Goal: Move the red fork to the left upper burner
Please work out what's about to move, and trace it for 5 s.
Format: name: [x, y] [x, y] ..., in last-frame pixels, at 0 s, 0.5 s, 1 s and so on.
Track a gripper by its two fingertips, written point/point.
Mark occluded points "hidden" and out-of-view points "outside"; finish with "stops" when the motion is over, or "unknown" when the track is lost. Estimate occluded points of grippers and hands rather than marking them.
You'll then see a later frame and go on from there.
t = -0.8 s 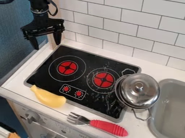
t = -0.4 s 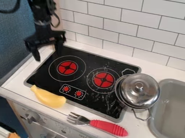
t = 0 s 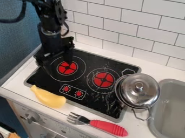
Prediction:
fork with red handle: [99, 124] [99, 124] [99, 124] [99, 124] [99, 124] [99, 124] [99, 124] [100, 122] [100, 118] [95, 117] [91, 113]
black robot gripper: [50, 75]/[69, 63] [70, 93]/[85, 77] [84, 109]/[95, 90] [90, 119]/[99, 100] [95, 128]/[103, 108] [98, 130]/[106, 112] [101, 131]/[108, 114] [103, 134]/[109, 121] [103, 132]/[108, 121] [94, 131]/[102, 121] [84, 124]/[95, 118]

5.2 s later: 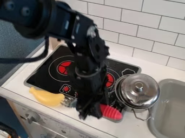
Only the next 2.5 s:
fork with red handle: [93, 108] [68, 74] [54, 55] [56, 59] [56, 63] [56, 63]
black robot gripper: [84, 118]/[95, 113] [64, 82]/[72, 76] [53, 61]/[58, 56] [55, 64]/[60, 58] [55, 67]/[61, 59] [54, 60]/[66, 52]

